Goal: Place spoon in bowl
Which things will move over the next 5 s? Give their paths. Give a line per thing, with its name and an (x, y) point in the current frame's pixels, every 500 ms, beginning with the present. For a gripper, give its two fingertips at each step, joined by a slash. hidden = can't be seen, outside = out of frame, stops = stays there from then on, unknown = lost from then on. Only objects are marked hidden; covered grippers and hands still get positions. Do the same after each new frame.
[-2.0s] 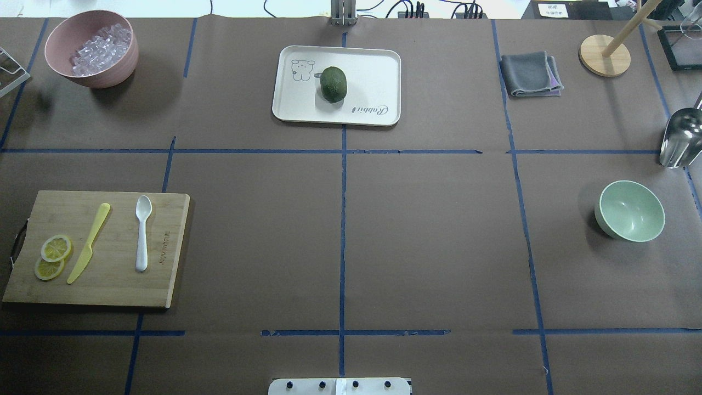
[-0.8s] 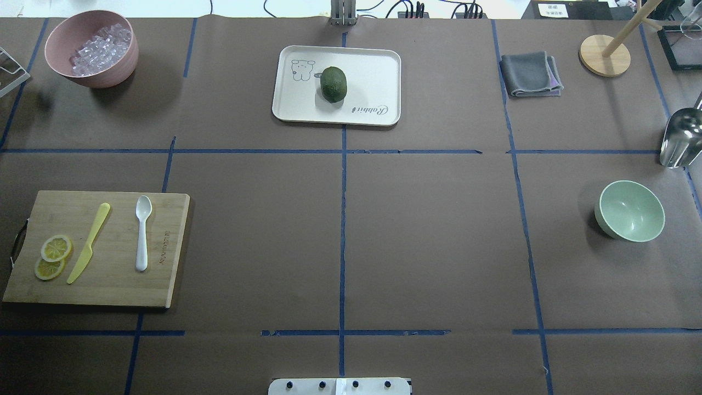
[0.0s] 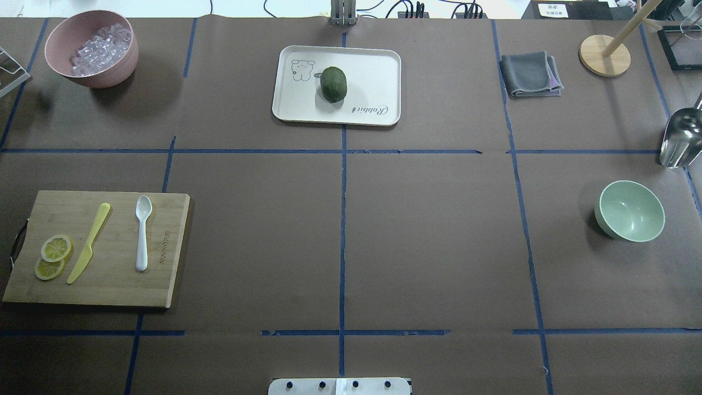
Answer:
light green bowl: (630, 212) (630, 212) (630, 212) (630, 212) (630, 212) (629, 212) (576, 191) (508, 180) (402, 205) (344, 218) (338, 220)
robot's right gripper: outside outside (696, 177)/outside (651, 202)/(689, 204) (646, 214)/(683, 217) (652, 216)/(659, 217) (630, 195)/(632, 196) (527, 182)/(529, 183) (402, 209)/(404, 209) (372, 226)/(374, 227) (369, 227)/(370, 227)

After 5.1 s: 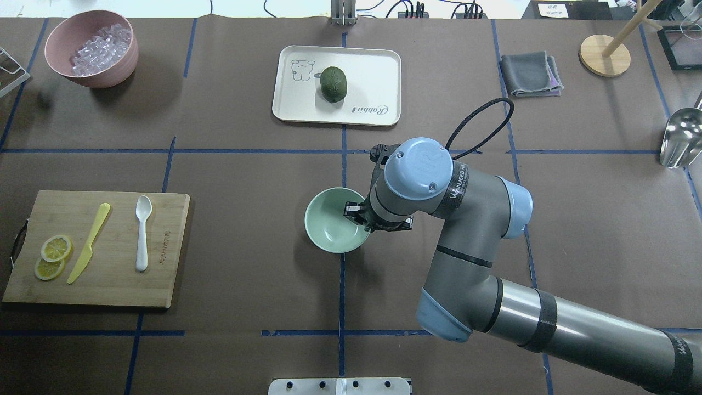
robot's left gripper: outside outside outside outside/(29, 167) (72, 204)/(119, 203) (106, 222)/(148, 220) (119, 231)/(156, 230) (126, 231)/(158, 230) (131, 232)/(155, 231) (135, 232)/(151, 231) (140, 236)/(147, 236)
robot's right gripper: (368, 227)/(371, 227) (356, 221)/(380, 226) (365, 184)/(410, 195) (440, 162)/(487, 164) (540, 150)/(587, 142) (627, 142)/(672, 130) (638, 142)/(682, 130) stops

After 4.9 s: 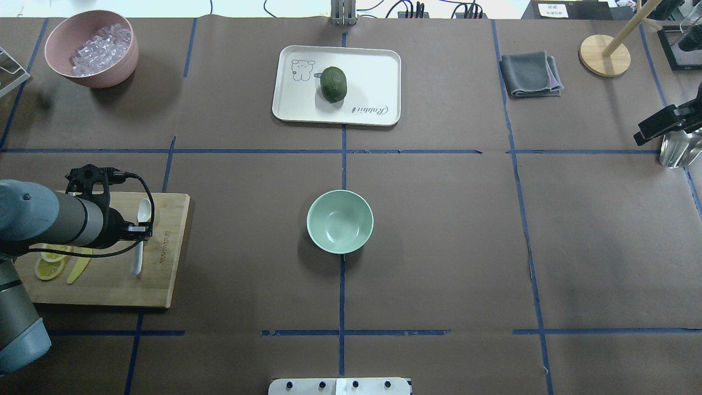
white plastic spoon: (140, 234) (154, 233) (221, 223) (300, 235) (335, 240) (340, 241) (344, 236) stops
robot's left gripper: (139, 235)/(146, 234) (147, 235)/(154, 235) (216, 224)/(224, 223) (311, 237)/(318, 236) (331, 240)/(338, 239) (333, 239)/(344, 237) (314, 234)/(357, 227) (251, 211)/(299, 208) (142, 178)/(192, 181) (21, 151)/(71, 161) outside
robot's right gripper: (639, 140)/(684, 129) (643, 140)/(688, 129) (658, 145)/outside (680, 153)/outside (685, 153)/outside (685, 152)/outside (685, 153)/outside outside outside outside outside

